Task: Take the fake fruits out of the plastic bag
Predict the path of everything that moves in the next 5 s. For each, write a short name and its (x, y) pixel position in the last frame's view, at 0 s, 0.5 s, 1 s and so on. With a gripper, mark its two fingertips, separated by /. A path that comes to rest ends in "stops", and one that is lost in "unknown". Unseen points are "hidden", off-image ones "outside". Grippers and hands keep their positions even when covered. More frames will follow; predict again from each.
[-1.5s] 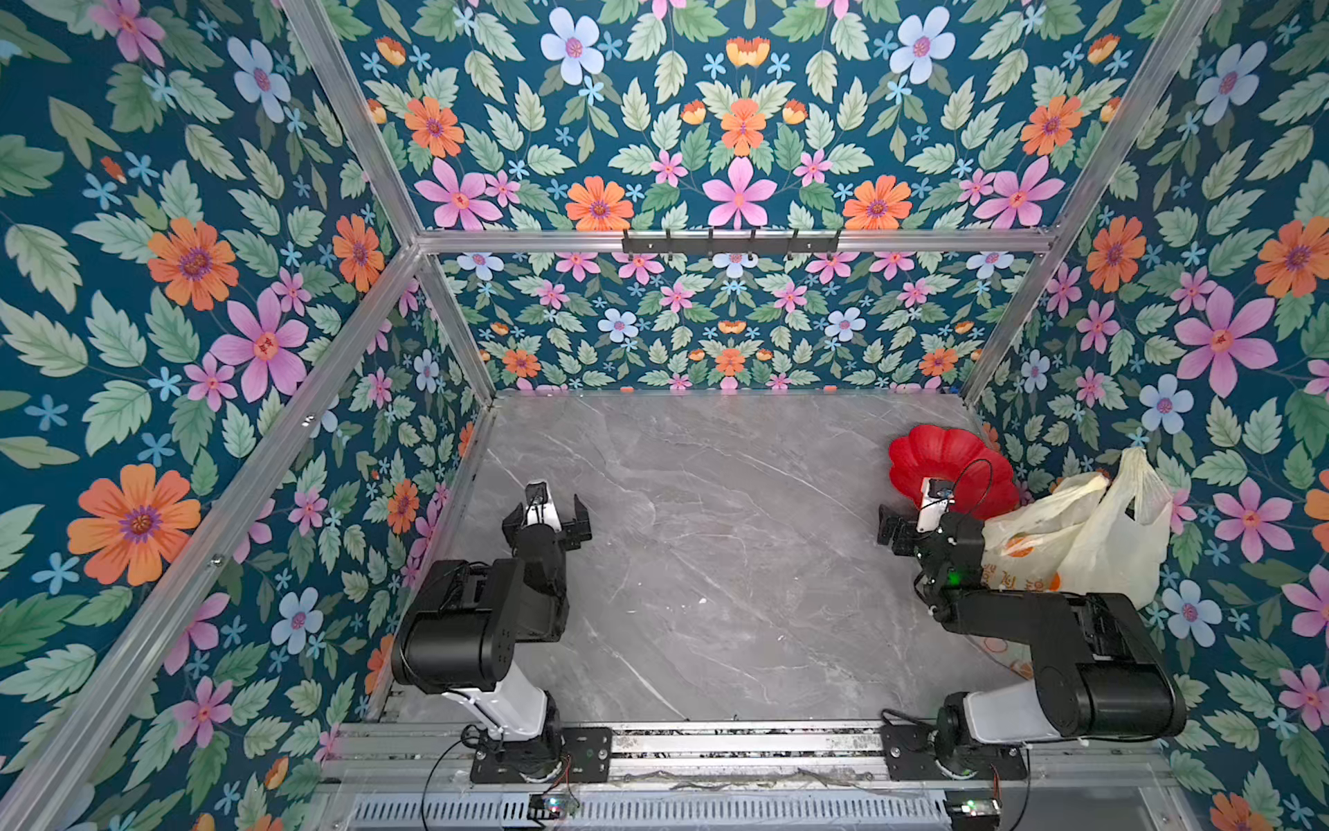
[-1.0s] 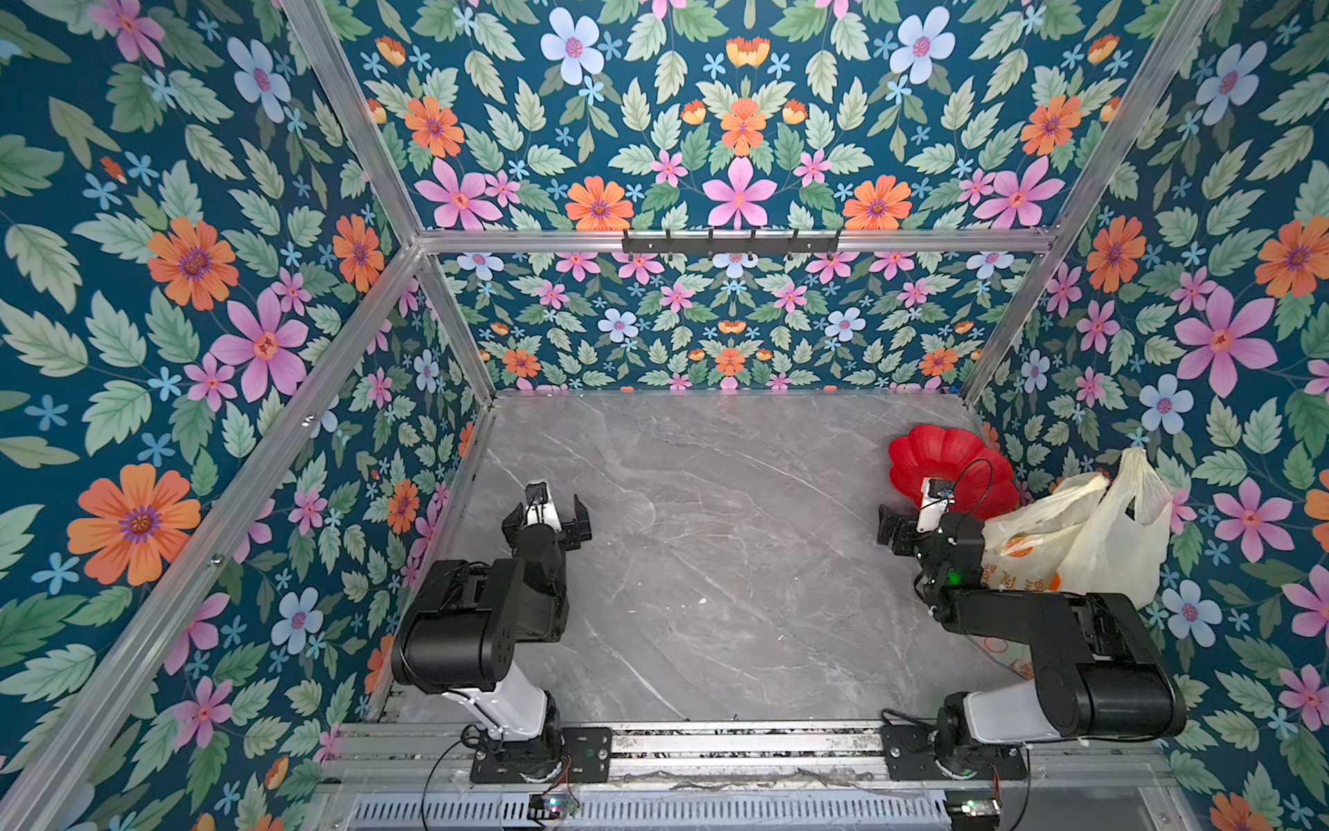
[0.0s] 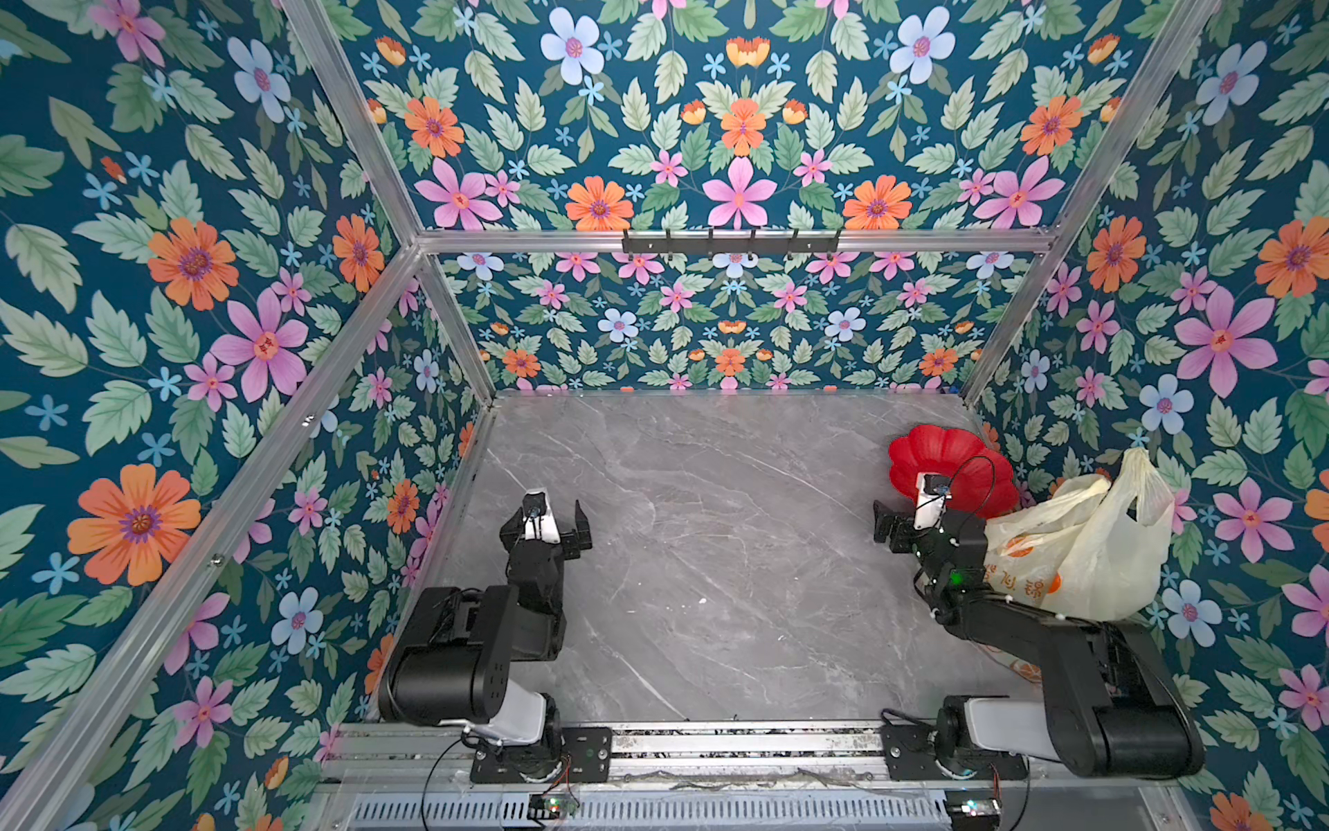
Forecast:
cream plastic bag with orange print: (1065, 571) (1060, 577) (1056, 582) (1051, 588) (1050, 587) (1036, 581) (981, 565) (889, 545) (797, 525) (779, 521) (777, 519)
robot's left gripper: (522, 510)/(573, 503) (481, 482)/(529, 450) (536, 518)/(578, 492) (556, 523)/(597, 502) (560, 525)/(600, 504) (548, 510)/(589, 486) (522, 514)/(565, 484) (490, 527)/(535, 491) (503, 513)/(550, 481) (637, 448)/(691, 455) (685, 454)/(725, 469)
robot's right gripper: (875, 504)/(924, 504) (906, 454)/(958, 465) (955, 476)/(1013, 499) (999, 516)/(1062, 553) (1001, 514)/(1019, 526) (946, 508)/(948, 509) (841, 494)/(843, 495) (685, 470)/(687, 470) (672, 490)/(711, 476) (781, 516)/(829, 502) (830, 525)/(882, 518)

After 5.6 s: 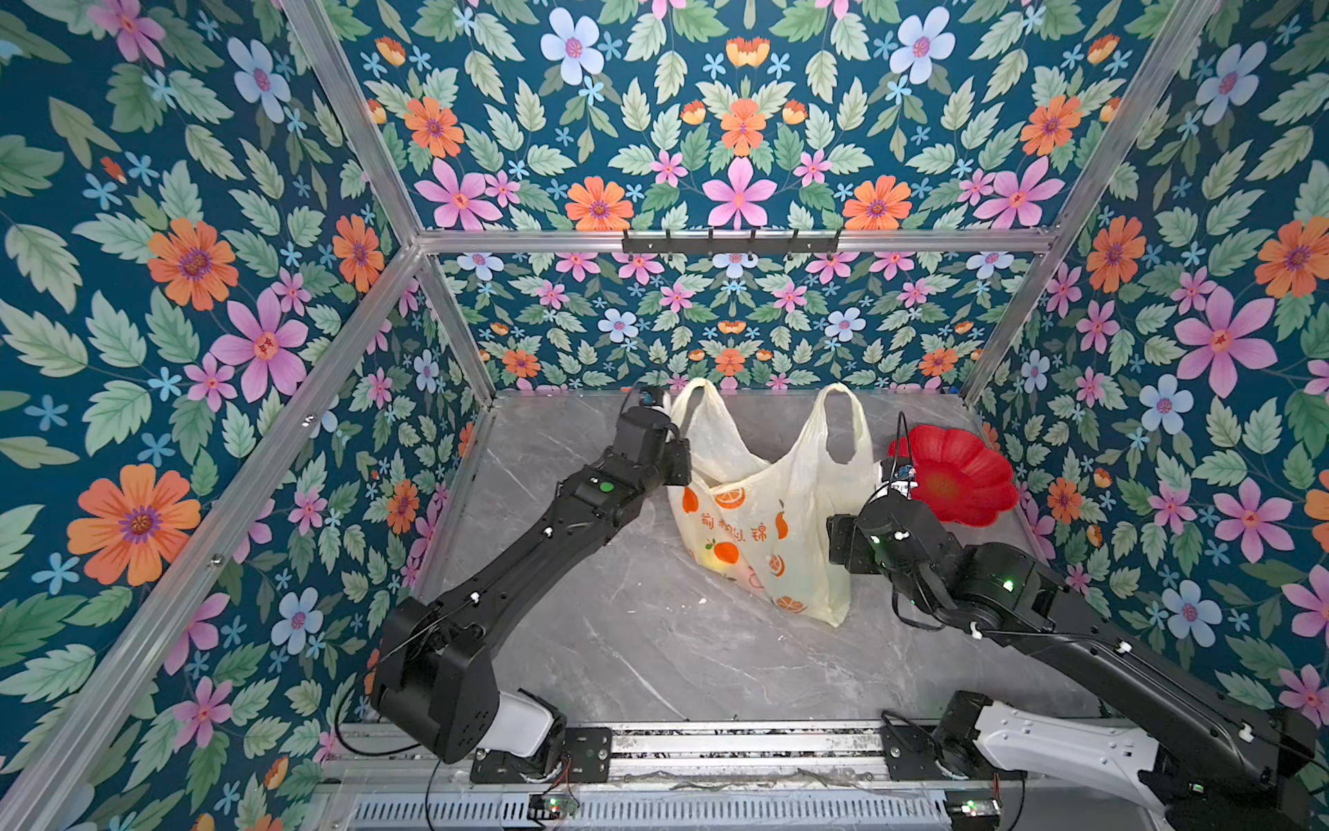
cream plastic bag with orange print: (773, 513) (660, 488) (667, 494) (667, 500) (667, 501) (670, 499) (674, 496) (674, 495) (668, 498) stops
robot's left gripper: (679, 447)/(679, 447) (603, 454)/(603, 454) (616, 460)/(616, 460) (627, 463)/(627, 463) (627, 461)/(627, 461) (607, 465)/(607, 465) (612, 414)/(612, 414) (616, 527)/(616, 527) (578, 540)/(616, 510) (510, 505)/(562, 479) (607, 488)/(660, 491)
robot's right gripper: (827, 523)/(879, 524) (818, 515)/(870, 516) (712, 459)/(763, 456) (645, 438)/(693, 432) (645, 447)/(688, 439) (712, 425)/(714, 425) (732, 404)/(733, 404) (758, 523)/(760, 524) (750, 509)/(751, 510) stops

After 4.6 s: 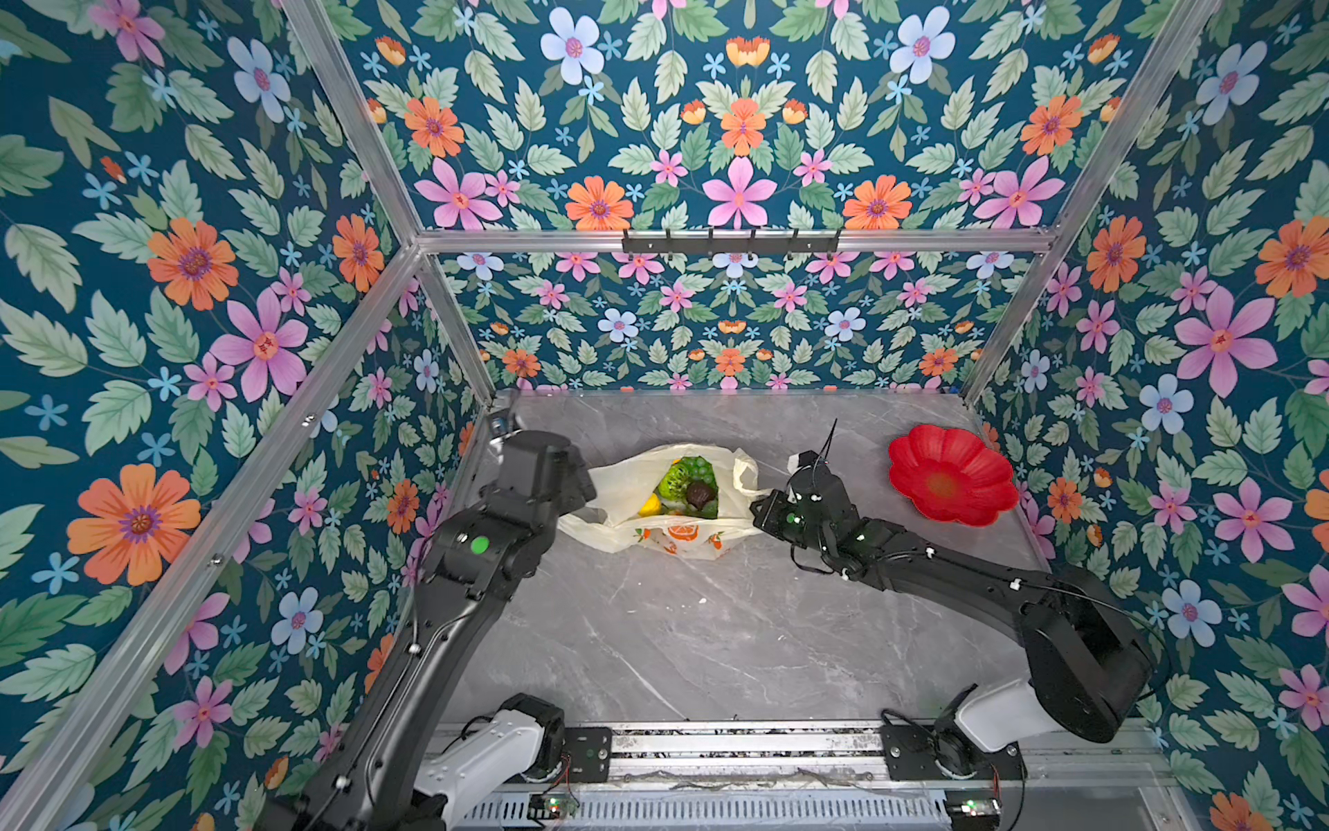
cream plastic bag with orange print: (664, 501) (664, 502) (675, 504) (700, 503) (711, 500) (709, 502) (703, 510) (700, 514) (698, 516) (691, 514) (691, 487)
green grapes: (691, 472) (694, 474) (696, 476) hidden (702, 481) (704, 483) (706, 490) (706, 495) (708, 497) (719, 497) (721, 483)
yellow lemon: (650, 507) hidden hidden (646, 505) hidden hidden (658, 524) (657, 524) (654, 530) (645, 550) (642, 532)
robot's left gripper: (525, 487)/(579, 466) (608, 491)/(662, 496) (605, 505)/(634, 508) (630, 485)/(630, 485) (639, 478)/(639, 478) (645, 480)/(645, 480) (636, 500)/(636, 500) (639, 509)/(639, 509) (628, 501)/(628, 501) (592, 498)/(592, 498) (593, 458)/(593, 458)
robot's right gripper: (751, 506)/(752, 507) (753, 510)/(754, 510) (758, 509)/(759, 509) (769, 513)/(770, 514) (795, 489)/(827, 496) (735, 465)/(772, 461) (744, 520)/(787, 516) (723, 510)/(769, 505) (736, 510)/(762, 505) (785, 490)/(787, 490) (773, 463)/(775, 464)

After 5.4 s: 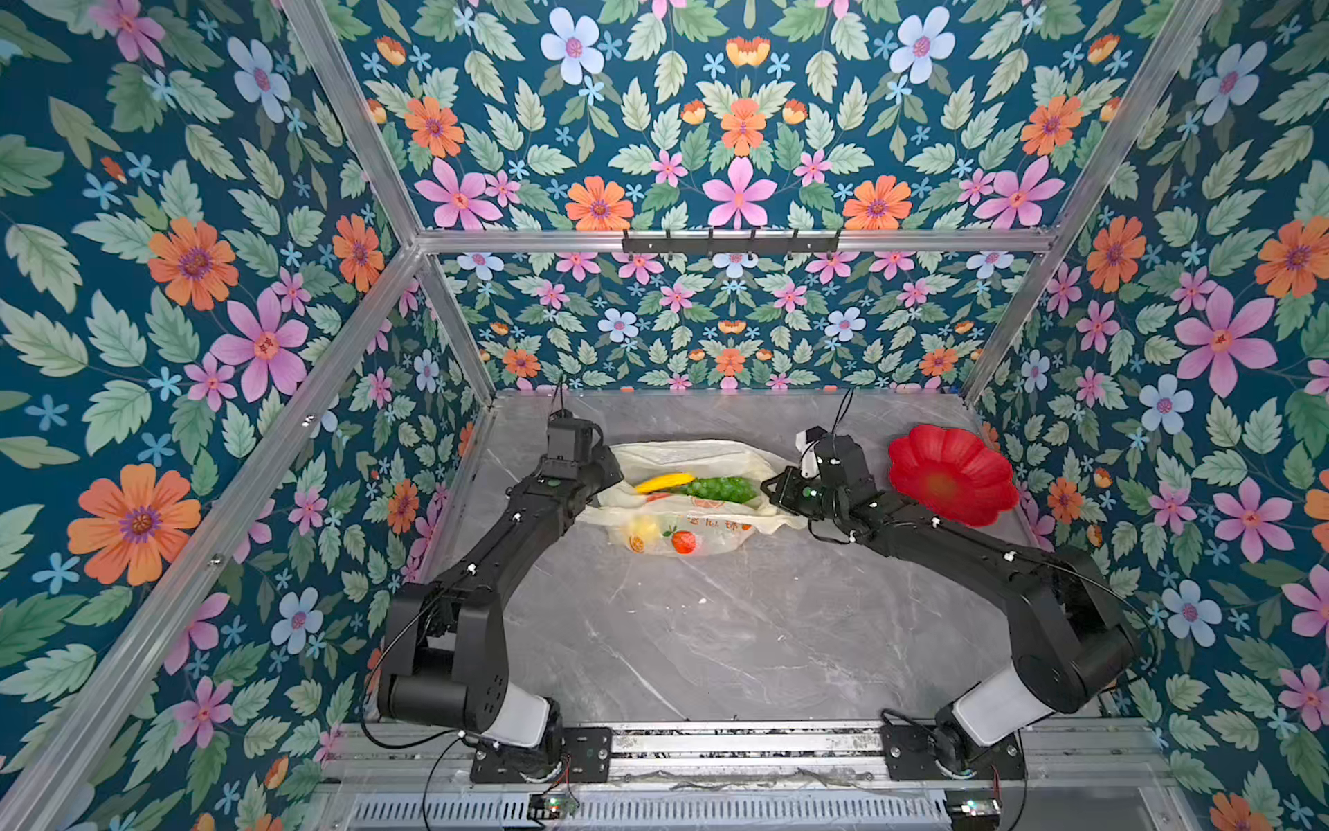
yellow banana: (664, 482) (647, 497) (630, 511) (625, 507) (625, 507) (633, 499) (631, 488) hidden hidden hidden (635, 509)
robot's left gripper: (602, 466)/(612, 462) (585, 498)/(631, 478) (603, 536)/(630, 522) (589, 546)/(589, 546) (581, 552)/(620, 537) (578, 514)/(625, 508) (577, 473)/(577, 473) (599, 487)/(599, 487) (615, 514)/(615, 514) (636, 525)/(636, 525) (607, 512)/(607, 512)
robot's right gripper: (763, 485)/(763, 485) (753, 495)/(754, 496) (756, 498)/(758, 499) (769, 485)/(770, 485) (767, 485)/(768, 486) (768, 487)/(769, 487) (767, 496)/(769, 496) (747, 486)/(772, 492) (755, 501)/(800, 501) (750, 501)/(782, 505) (779, 513)/(779, 514)

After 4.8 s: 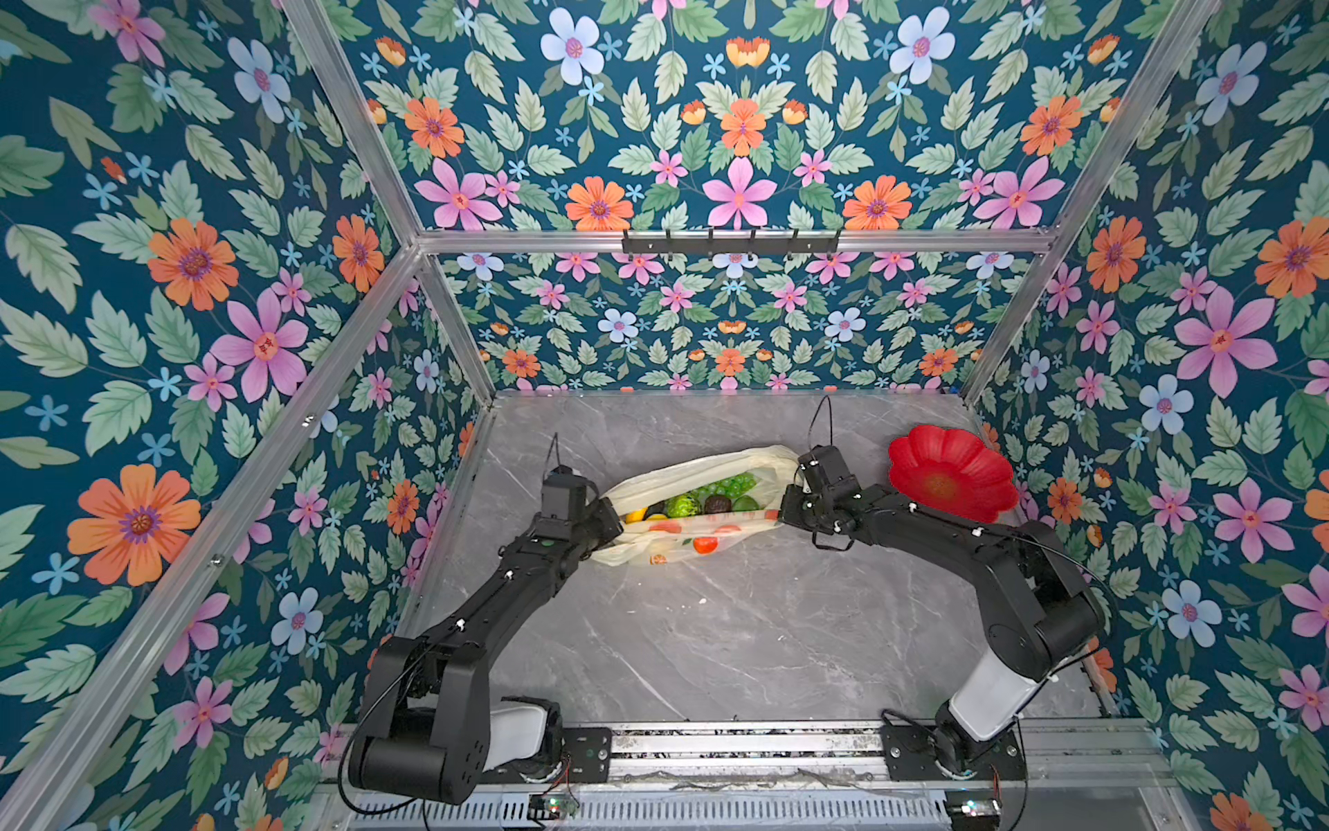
robot's left gripper: (614, 517)/(614, 517) (602, 504)/(609, 499) (593, 532)/(632, 509) (582, 557)/(622, 524) (604, 545)/(636, 514) (615, 534)/(615, 534) (612, 537)/(612, 537) (600, 537)/(600, 537) (585, 553)/(585, 553) (619, 544)/(619, 544) (628, 544)/(628, 544)
robot's right gripper: (783, 510)/(784, 510) (776, 520)/(776, 520) (762, 530)/(763, 531) (764, 535)/(765, 535) (764, 554)/(765, 555) (764, 541)/(779, 543) (772, 498)/(817, 486) (763, 489)/(793, 473) (771, 488)/(772, 488) (746, 467)/(758, 470) (754, 493)/(798, 496)

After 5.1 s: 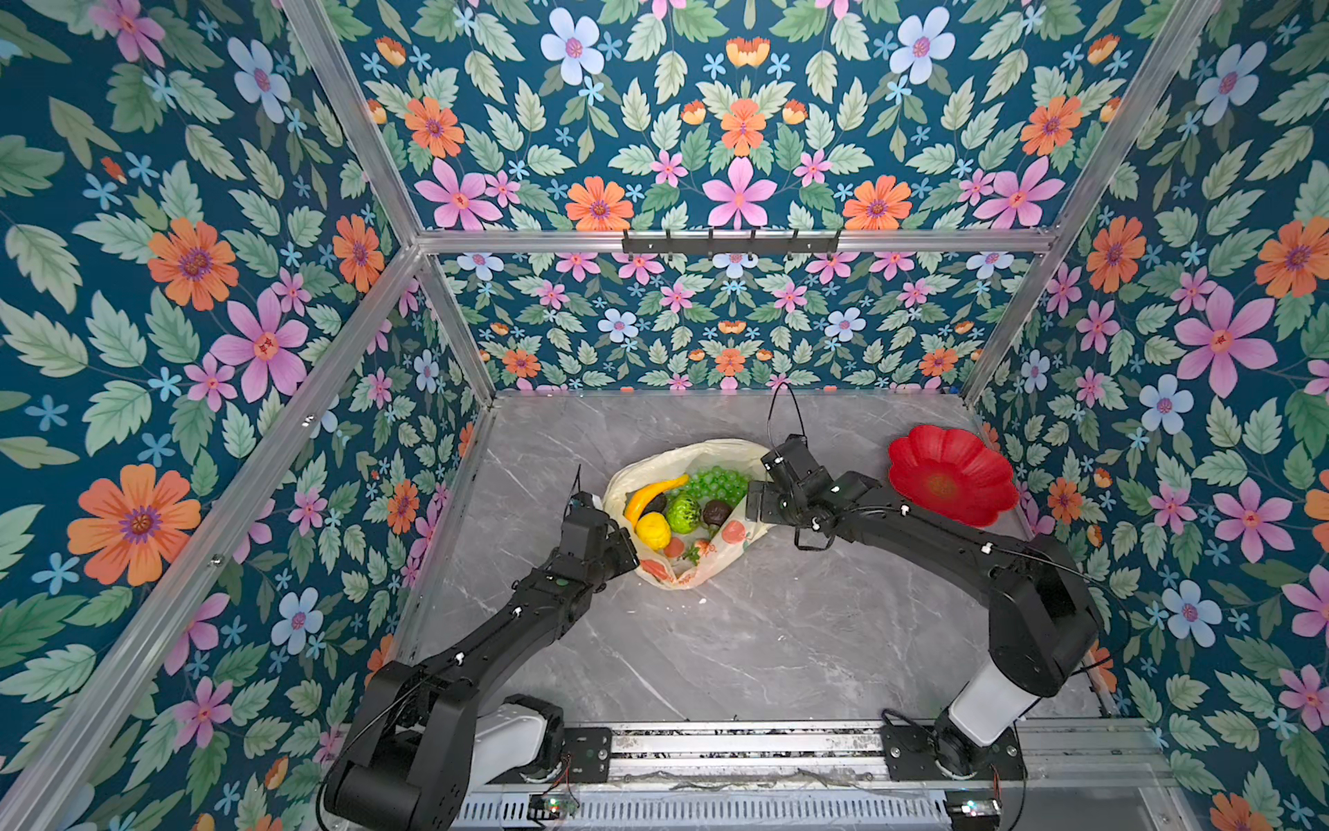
green grapes: (716, 486) (723, 490) (721, 488) (700, 463) stops
bumpy green fruit: (683, 513) (683, 513) (683, 511) (667, 490) stops
dark round fruit: (716, 513) (718, 511) (714, 509) (696, 486) stops
green lime: hidden (748, 513) (739, 513) (718, 488) stops
red apple: (700, 548) hidden (702, 540) (689, 517) stops
robot's right gripper: (750, 501)/(799, 506) (785, 517)/(787, 518) (766, 513)/(767, 513) (739, 478)/(740, 479) (726, 488)/(762, 497) (741, 509)/(753, 511) (749, 518)/(749, 518) (742, 508)/(769, 513) (803, 504)/(843, 514) (908, 514)/(944, 540) (953, 518)/(969, 552)

